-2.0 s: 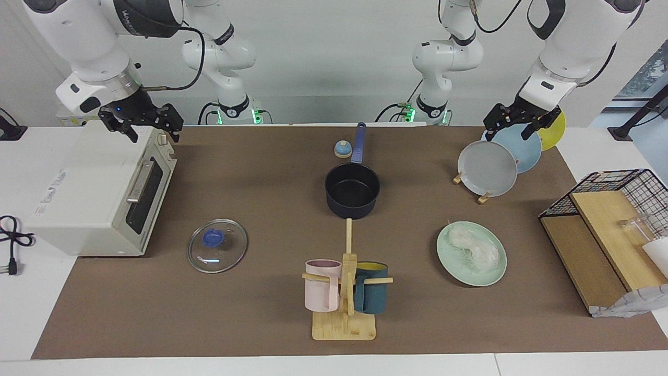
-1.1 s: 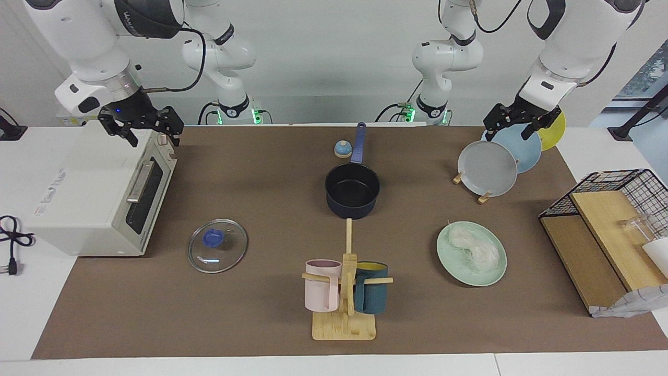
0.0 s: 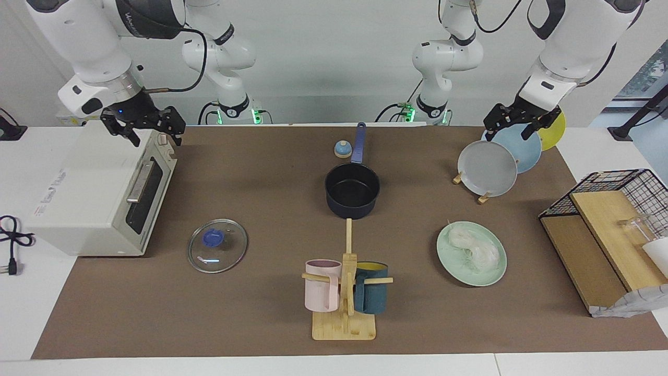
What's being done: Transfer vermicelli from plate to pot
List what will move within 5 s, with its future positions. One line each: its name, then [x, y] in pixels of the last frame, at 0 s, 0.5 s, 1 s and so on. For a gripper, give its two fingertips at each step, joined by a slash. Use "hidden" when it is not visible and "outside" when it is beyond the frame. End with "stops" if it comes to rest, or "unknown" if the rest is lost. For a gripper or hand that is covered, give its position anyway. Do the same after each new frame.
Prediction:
robot's left gripper: [491, 138]/[524, 137] [491, 138]/[524, 136] [491, 138]/[524, 136] [491, 138]/[524, 136] [491, 138]/[524, 136] [492, 139]/[526, 136] [483, 191]/[515, 189] [468, 234]/[496, 231] [467, 248]/[491, 239] [470, 251]/[486, 243] [477, 253]/[482, 251]

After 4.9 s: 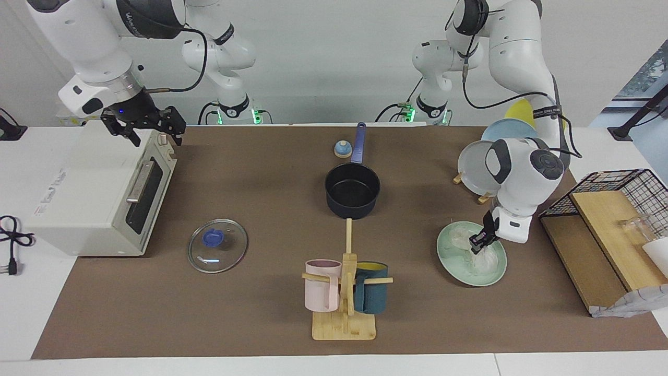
white vermicelli bundle: [475, 251] [464, 222] [412, 169] [374, 157] [362, 172] [355, 185] stops
robot's left gripper: [477, 253]/[482, 250] [470, 234]/[475, 232] [422, 155]/[428, 154] [362, 161]/[368, 159] [358, 178]/[363, 176] [353, 187]/[358, 186] [350, 189]/[363, 186] [382, 156]/[412, 150] [452, 134]/[484, 130] [471, 140]/[503, 137] [471, 142]/[505, 139]
robot's right gripper: [140, 144]/[178, 143] [140, 144]/[178, 143] [140, 144]/[178, 143] [140, 144]/[178, 143] [140, 144]/[178, 143] [140, 144]/[178, 143] [142, 147]/[180, 146] [172, 171]/[208, 169] [187, 218]/[221, 215] [196, 236]/[228, 233] [199, 242]/[229, 237]

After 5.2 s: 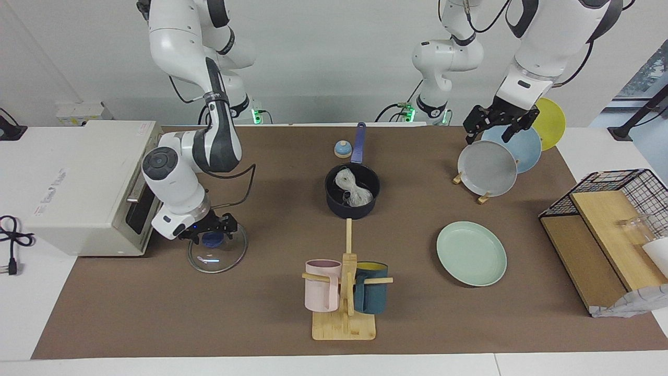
glass lid with blue knob: [217, 245] [217, 245] [217, 245] [216, 245] [214, 244] [218, 242] [232, 235] [284, 214] [329, 194] [344, 191] [352, 187]
robot's right gripper: [199, 243]/[230, 238] [200, 243]/[230, 238] [201, 244]/[228, 238] [205, 244]/[225, 240] [207, 244]/[223, 240] [207, 244]/[223, 240] [228, 233]/[245, 229] [287, 208]/[303, 207] [332, 187]/[348, 188] [344, 186]/[359, 187] [346, 185]/[361, 186]

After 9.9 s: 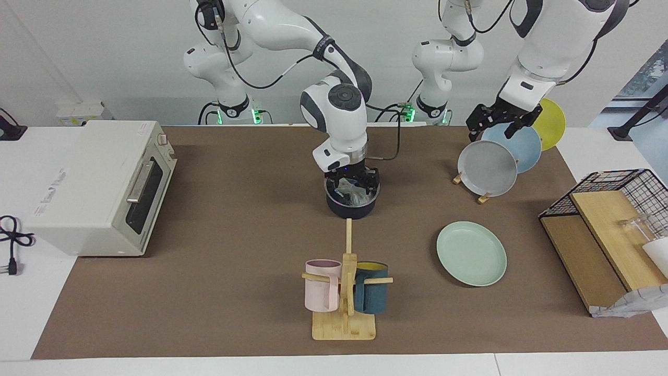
robot's right gripper: [338, 187]/[366, 193] [341, 190]/[369, 196] [341, 191]/[369, 196] [338, 186]/[366, 191] [344, 178]/[372, 181] [340, 180]/[368, 181] [339, 181]/[367, 182] [303, 173]/[335, 176] [244, 145]/[279, 147] [177, 136]/[215, 137] [163, 141]/[201, 141]

